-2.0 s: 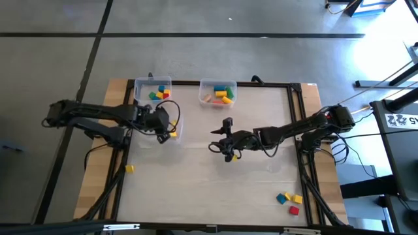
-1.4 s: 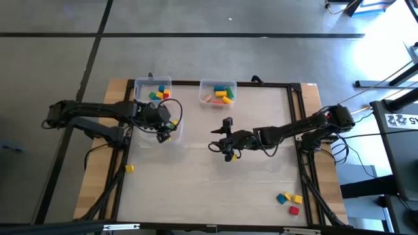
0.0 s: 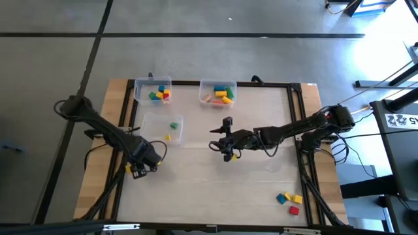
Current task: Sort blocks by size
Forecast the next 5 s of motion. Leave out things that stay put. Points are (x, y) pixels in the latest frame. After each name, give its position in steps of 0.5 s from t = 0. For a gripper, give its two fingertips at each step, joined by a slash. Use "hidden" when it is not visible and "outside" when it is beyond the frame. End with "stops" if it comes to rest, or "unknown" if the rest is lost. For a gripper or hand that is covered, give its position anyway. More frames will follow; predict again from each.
yellow cube: (129, 168) (129, 168) (129, 168) hidden hidden hidden (158, 148) stops
robot's left gripper: (132, 159)/(135, 167) (127, 162)/(129, 170) (129, 167)/(129, 174) (132, 169)/(132, 172) (140, 169)/(140, 172) (148, 151)/(148, 154) (152, 135)/(153, 137) (159, 142)/(162, 149) (154, 153)/(157, 160) (154, 149)/(159, 156) (155, 146)/(160, 153)

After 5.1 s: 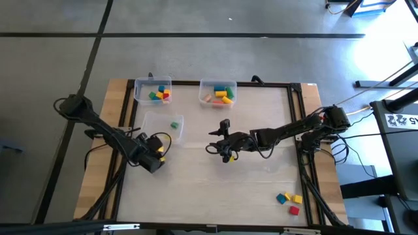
yellow cube: (160, 149) (166, 151) (168, 152) (168, 152) (168, 152) (168, 151) (167, 137) (167, 124) (170, 128) stops
robot's left gripper: (156, 147)/(161, 154) (161, 154)/(163, 159) (161, 154)/(163, 162) (166, 149)/(168, 157) (168, 150)/(169, 158) (169, 152)/(169, 157) (175, 149)/(176, 155) (168, 119)/(171, 124) (166, 115)/(171, 122) (174, 118)/(178, 126) (182, 118)/(186, 127)
robot's right gripper: (209, 143)/(209, 134) (209, 143)/(209, 134) (209, 143)/(209, 134) (209, 144)/(208, 135) (209, 144)/(208, 135) (209, 144)/(209, 135) (209, 144)/(208, 135) (209, 144)/(209, 135) (209, 143)/(209, 134) (231, 166)/(227, 156) (256, 195)/(254, 185)

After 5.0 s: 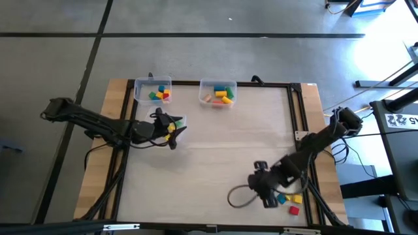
blue cube: (281, 198) hidden hidden hidden hidden hidden hidden hidden (203, 124) (188, 120) (181, 121)
robot's left gripper: (182, 118)/(186, 127) (189, 120)/(193, 129) (191, 120)/(195, 129) (190, 119)/(195, 128) (190, 119)/(195, 128) (190, 119)/(195, 128) (190, 119)/(195, 128) (188, 121)/(192, 131) (181, 119)/(184, 129) stops
robot's right gripper: (256, 195)/(254, 185) (276, 208)/(273, 197) (284, 201)/(280, 192) (267, 186)/(264, 177) (273, 191)/(267, 182) (275, 189)/(270, 181) (270, 187)/(266, 182) (236, 159)/(235, 154) (200, 125)/(201, 119) (183, 120)/(184, 115) (179, 123)/(180, 116)

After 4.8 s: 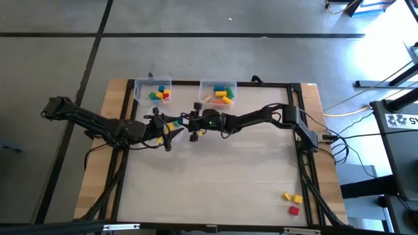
small yellow block: (287, 196) (287, 196) (287, 196) (287, 196) hidden hidden hidden hidden hidden hidden (221, 146)
robot's left gripper: (180, 119)/(184, 128) (180, 119)/(184, 128) (180, 119)/(184, 129) (180, 119)/(184, 128) (183, 121)/(187, 130) (188, 122)/(192, 131) (188, 121)/(192, 130) (188, 121)/(192, 130) (188, 121)/(192, 130) (188, 126)/(191, 136) (181, 121)/(183, 132)
robot's right gripper: (179, 123)/(180, 117) (180, 128)/(181, 117) (206, 142)/(204, 131) (242, 172)/(238, 161) (276, 200)/(274, 189) (288, 204)/(282, 193) (288, 201)/(281, 191) (290, 201)/(283, 192) (287, 199)/(283, 193) (258, 181)/(257, 176) (216, 147)/(216, 141)

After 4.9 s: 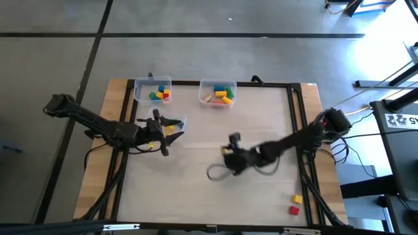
small yellow block: (227, 151) (197, 127) (179, 118) (173, 120) (170, 123) (167, 126) hidden hidden hidden hidden hidden
robot's left gripper: (181, 122)/(184, 132) (180, 121)/(183, 131) (180, 121)/(183, 131) (181, 121)/(183, 132) (181, 122)/(183, 132) (182, 123)/(184, 133) (187, 120)/(191, 130) (191, 119)/(195, 127) stops
robot's right gripper: (224, 155)/(223, 149) (193, 127)/(194, 121) (175, 122)/(177, 116) (173, 126)/(175, 116) (189, 129)/(189, 118) (224, 157)/(221, 146) (257, 194)/(254, 182) (283, 225)/(279, 211) (291, 231)/(289, 217) (296, 221)/(295, 208) (295, 218)/(294, 205)

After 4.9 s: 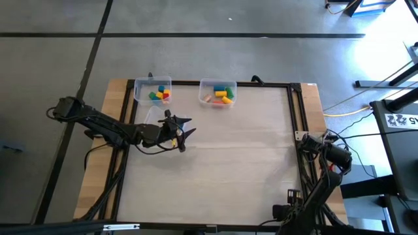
red cube: hidden hidden hidden hidden hidden (185, 102) (168, 92) (167, 89) (155, 89) (148, 87) (148, 87)
robot's left gripper: (192, 120)/(196, 129) (192, 120)/(196, 129) (190, 122)/(193, 131) (182, 120)/(185, 130) (174, 115)/(177, 126) stops
robot's right gripper: (296, 217)/(296, 204) (294, 214)/(293, 207) (268, 200)/(267, 194) (233, 162)/(232, 157) (201, 126)/(201, 121) (182, 105)/(184, 99) (167, 94)/(168, 88) (163, 90)/(166, 84) (163, 92)/(166, 83) (170, 92)/(171, 82) (195, 100)/(192, 89)

